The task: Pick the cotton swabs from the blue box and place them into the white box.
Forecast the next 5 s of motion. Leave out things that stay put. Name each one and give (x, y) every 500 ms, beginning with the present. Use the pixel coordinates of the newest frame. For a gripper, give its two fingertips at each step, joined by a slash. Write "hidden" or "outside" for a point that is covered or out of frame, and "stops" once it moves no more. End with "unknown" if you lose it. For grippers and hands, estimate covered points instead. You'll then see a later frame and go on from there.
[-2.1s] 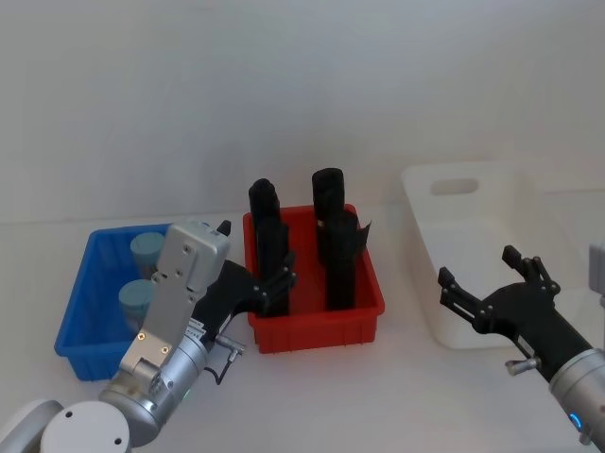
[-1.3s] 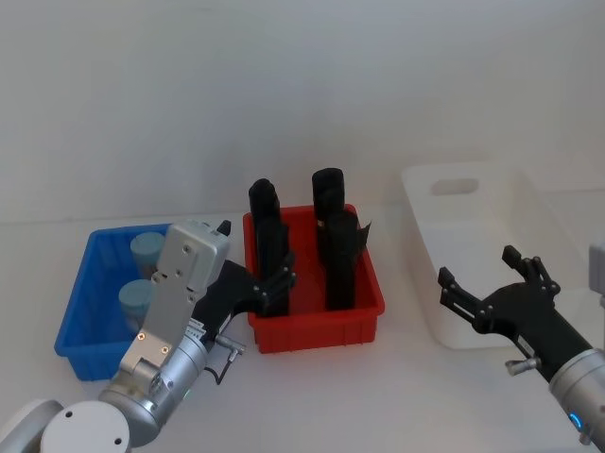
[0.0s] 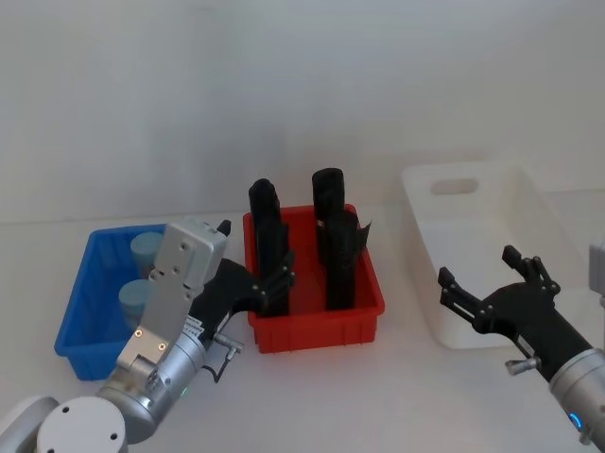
cotton swab jar with light blue lid: (143, 310) (143, 310) (143, 310) (143, 310) (143, 310) (143, 310) (142, 309) (141, 305) (152, 284) (181, 261) (231, 251)
robot's left gripper: (226, 229)/(287, 258) (215, 231)/(274, 256) (169, 240)/(227, 257) (132, 255)/(188, 269) (116, 267)/(171, 279) (111, 278)/(165, 290) (111, 287)/(160, 297) (120, 288)/(155, 295) (127, 261)/(163, 271) (160, 232)/(195, 248) (213, 217)/(245, 240)

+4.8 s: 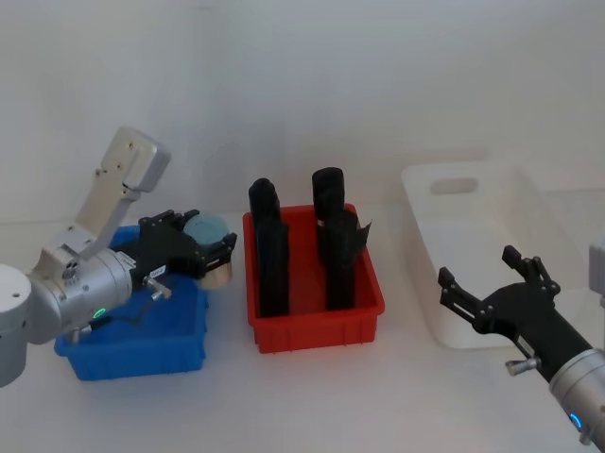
cotton swab jar with light blue lid: (210, 251) (264, 250) (299, 252) (315, 253) (319, 254) stops
robot's left gripper: (191, 222)/(224, 242) (254, 215)/(284, 241) (295, 216)/(322, 244) (308, 216)/(335, 245) (312, 216)/(338, 246) (313, 216)/(339, 246) (313, 216)/(340, 246) (313, 216)/(340, 246) (313, 216)/(340, 246) (313, 215)/(340, 245) (306, 210)/(345, 254)
robot's right gripper: (443, 274)/(504, 252) (443, 274)/(504, 252) (441, 274)/(503, 252) (413, 289)/(470, 258) (366, 311)/(416, 267) (341, 310)/(387, 261) (324, 297)/(367, 248) (306, 287)/(346, 241) (293, 275)/(324, 240) (291, 270)/(316, 241) (292, 268)/(318, 239)

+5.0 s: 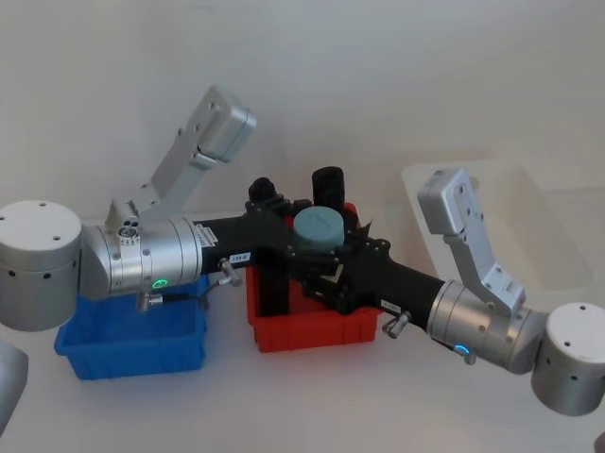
cotton swab jar with light blue lid: (320, 250) (340, 247) (387, 240) (441, 235) (465, 260) (490, 285) (505, 300) stops
robot's left gripper: (306, 210)/(345, 254) (306, 210)/(345, 254) (306, 210)/(345, 254) (306, 210)/(345, 254) (306, 210)/(345, 254) (306, 210)/(345, 254) (306, 210)/(345, 254) (306, 210)/(345, 254) (306, 210)/(345, 254) (297, 212)/(340, 255) (281, 215)/(329, 256)
robot's right gripper: (292, 268)/(318, 239) (309, 265)/(336, 238) (359, 253)/(389, 231) (422, 234)/(455, 219) (478, 223)/(513, 214) (492, 231)/(529, 224) (488, 229)/(542, 219) (497, 207)/(554, 196) (505, 195)/(565, 184) (493, 211)/(552, 198) (471, 238)/(531, 221)

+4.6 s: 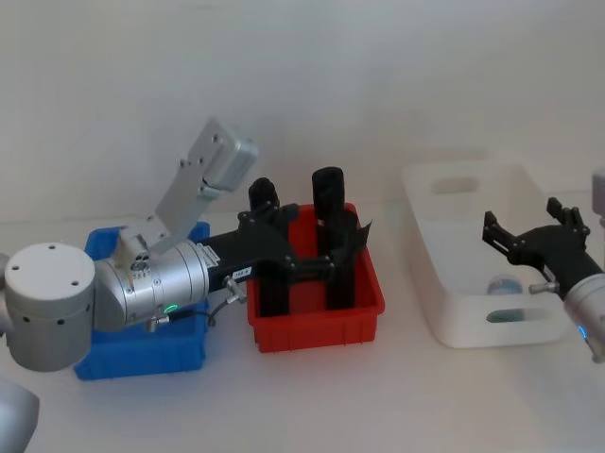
black roll of garbage bags: (341, 260) (341, 260) (341, 260) (341, 260) (341, 260) (341, 260) (341, 260) (341, 260) (340, 260) (333, 259) (331, 236)
robot's left gripper: (294, 213)/(337, 256) (278, 216)/(326, 256) (258, 219)/(312, 256) (235, 226)/(295, 257) (227, 229)/(288, 258) stops
robot's right gripper: (488, 217)/(547, 203) (467, 244)/(527, 226) (446, 270)/(507, 248) (443, 274)/(504, 252) (443, 273)/(504, 251) (428, 271)/(485, 247) (385, 260)/(434, 232) (340, 244)/(383, 216) (311, 239)/(348, 212) (306, 236)/(328, 220) (305, 209)/(326, 193)

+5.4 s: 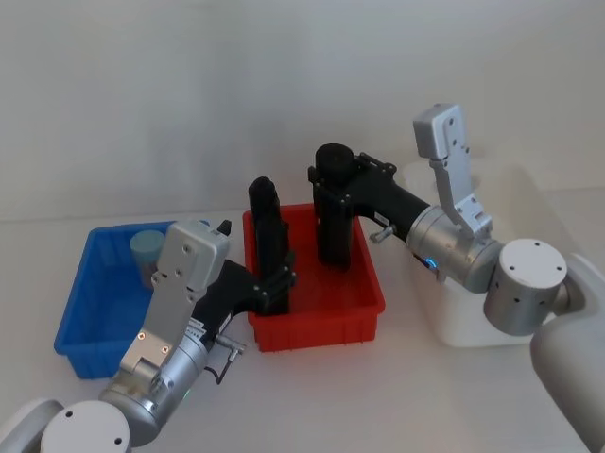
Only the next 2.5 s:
black roll of garbage bags: (335, 201) (378, 176) (436, 181) (452, 237) (458, 244) (446, 246)
robot's right gripper: (311, 171)/(335, 156) (353, 145)/(379, 131) (413, 146)/(441, 135) (422, 164)/(461, 149) (414, 174)/(466, 153) (413, 176)/(465, 155)

